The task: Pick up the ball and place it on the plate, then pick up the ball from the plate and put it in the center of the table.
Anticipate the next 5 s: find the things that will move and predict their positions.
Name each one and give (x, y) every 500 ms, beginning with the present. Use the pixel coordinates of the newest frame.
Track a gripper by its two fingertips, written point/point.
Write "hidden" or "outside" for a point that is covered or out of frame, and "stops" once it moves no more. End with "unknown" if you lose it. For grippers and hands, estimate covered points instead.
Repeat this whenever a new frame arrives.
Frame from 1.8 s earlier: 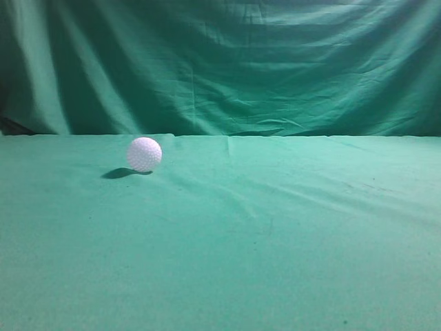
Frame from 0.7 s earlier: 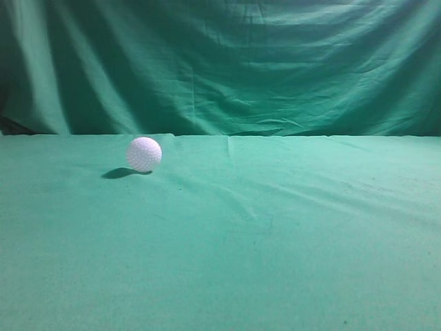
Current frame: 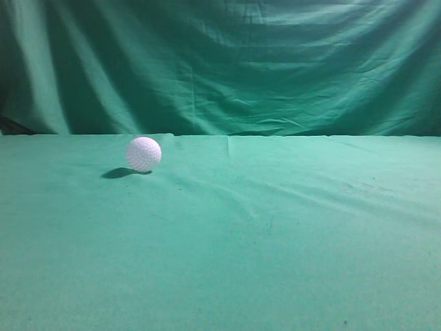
white dimpled ball: (144, 154) (144, 154) (144, 154) (144, 154) (144, 154) (143, 154) (138, 129) hidden hidden hidden hidden
left gripper: outside outside outside (77, 88)/(94, 83) (123, 132)/(156, 130) (123, 154)/(168, 153) (124, 136)/(158, 135) outside outside outside outside

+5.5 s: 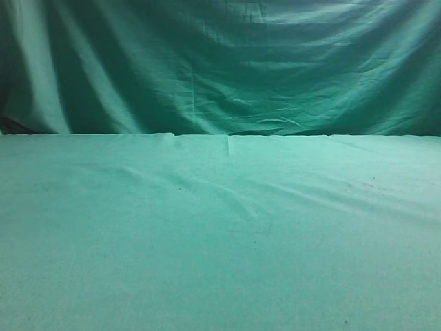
white dimpled ball: hidden (129, 179) (192, 181) (290, 183) (379, 186) (371, 188) (371, 188) (371, 188) (366, 179) (287, 89) (171, 73)
right gripper: outside outside outside outside outside outside outside (339, 202)/(400, 173) (335, 197)/(386, 176) (264, 96)/(306, 90) (151, 74)/(189, 80)

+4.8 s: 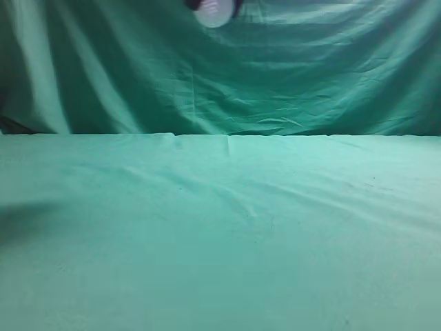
white dimpled ball: (214, 8) (146, 121) (138, 153) stops
right gripper: (194, 8)/(233, 15) (126, 124)/(163, 126) (125, 144)/(164, 139) (133, 122)/(176, 115) outside outside outside outside outside outside outside

